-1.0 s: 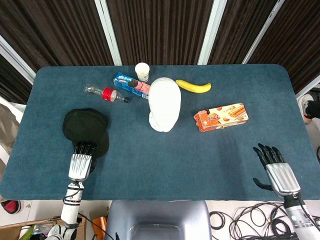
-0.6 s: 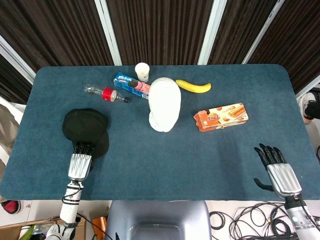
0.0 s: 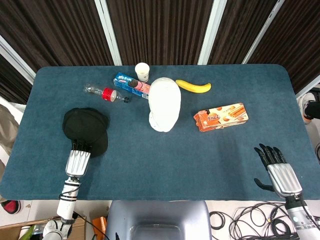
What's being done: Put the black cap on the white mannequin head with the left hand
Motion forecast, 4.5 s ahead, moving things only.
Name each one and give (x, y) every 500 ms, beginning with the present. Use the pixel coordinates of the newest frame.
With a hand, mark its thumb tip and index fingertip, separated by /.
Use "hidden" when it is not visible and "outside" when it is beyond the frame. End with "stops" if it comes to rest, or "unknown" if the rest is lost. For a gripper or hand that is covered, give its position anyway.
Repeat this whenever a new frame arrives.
black cap: (86, 130) (83, 121) (67, 97) (95, 71) (136, 64) (160, 80) (165, 97) (164, 106) (162, 109) (162, 109)
left robot hand: (89, 151)/(90, 145) (81, 141)/(82, 136) (62, 125)/(62, 119) (88, 102)/(89, 96) (133, 92)/(136, 87) (160, 106)/(164, 101) (165, 125)/(169, 118) (157, 132)/(164, 118) (112, 145)/(119, 125) (50, 172)/(43, 142)
right robot hand: (254, 179)/(254, 148) (254, 179)/(254, 149) (254, 180)/(253, 149) (255, 179)/(256, 148) (258, 177)/(259, 146) (260, 178)/(261, 146) (259, 179)/(260, 146) (258, 179)/(259, 147) (256, 180)/(256, 148) (255, 179)/(255, 147)

